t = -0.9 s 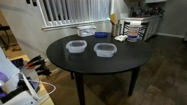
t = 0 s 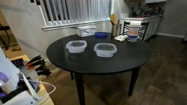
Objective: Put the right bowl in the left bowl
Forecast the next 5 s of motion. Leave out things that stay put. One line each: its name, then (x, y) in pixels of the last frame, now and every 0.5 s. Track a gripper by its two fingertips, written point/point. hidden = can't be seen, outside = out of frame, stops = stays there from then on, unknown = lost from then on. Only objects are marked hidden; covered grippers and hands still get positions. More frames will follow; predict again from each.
black robot gripper: (39, 5)/(33, 3) (50, 9)/(45, 6) (62, 13)/(58, 10) (72, 16)/(69, 13) (78, 19)/(76, 16) (84, 22)/(83, 18) (91, 28)/(92, 24) (97, 35)/(99, 30) (98, 40)/(100, 34) (99, 44)/(101, 39) (101, 46)/(102, 43)

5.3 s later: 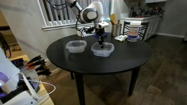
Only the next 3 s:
clear plastic bowl: (103, 49) (97, 43) (91, 38) (85, 32) (81, 35) (77, 38) (73, 40)
black robot gripper: (102, 48)/(102, 46) (96, 43)/(96, 42) (90, 38)/(90, 37) (85, 33)/(84, 32) (81, 35)/(81, 34) (77, 37)/(77, 36) (74, 39)/(74, 38)

